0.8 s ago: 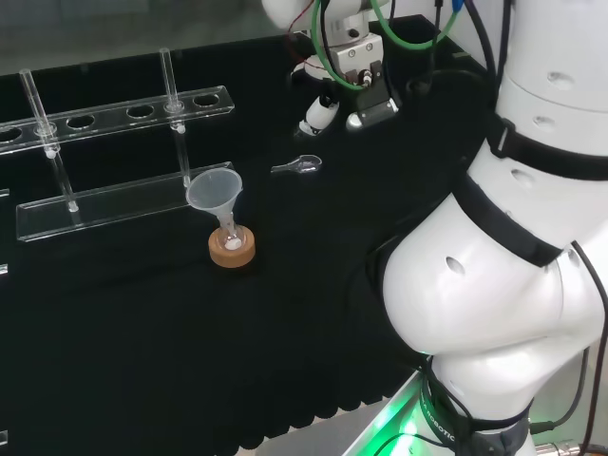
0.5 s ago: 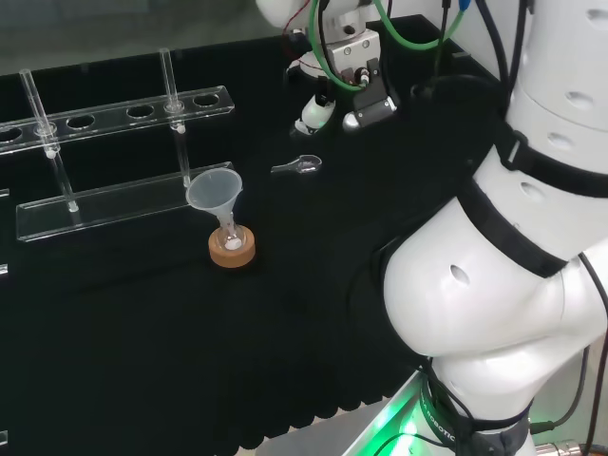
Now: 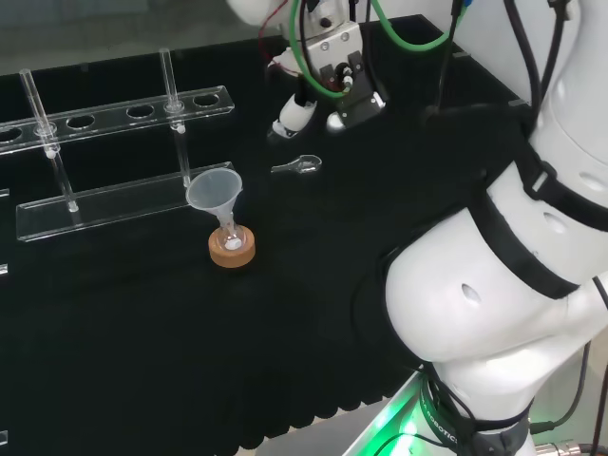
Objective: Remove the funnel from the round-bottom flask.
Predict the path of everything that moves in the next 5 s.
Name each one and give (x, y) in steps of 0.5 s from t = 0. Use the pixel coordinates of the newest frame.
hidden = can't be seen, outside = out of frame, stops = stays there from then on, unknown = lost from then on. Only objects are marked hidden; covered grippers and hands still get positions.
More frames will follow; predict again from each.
robot's hand: (279, 105) (250, 118) (224, 133) (205, 152) (192, 171) (181, 178) (186, 185) (196, 187) (200, 194) (203, 192) (216, 195)

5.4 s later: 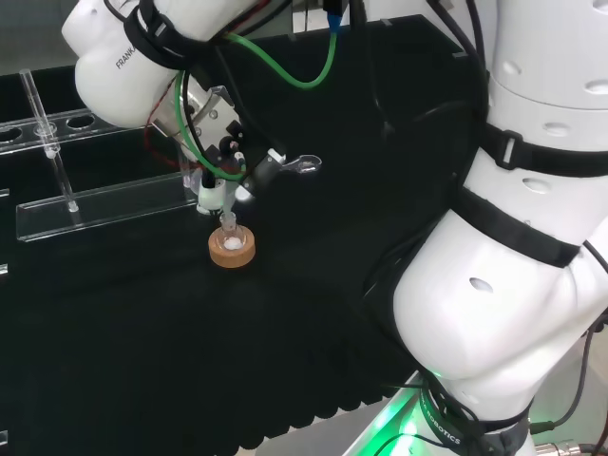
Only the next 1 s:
translucent plastic funnel: (219, 185) (217, 168) (211, 145)
robot's hand: (220, 185) (218, 163) (215, 139)

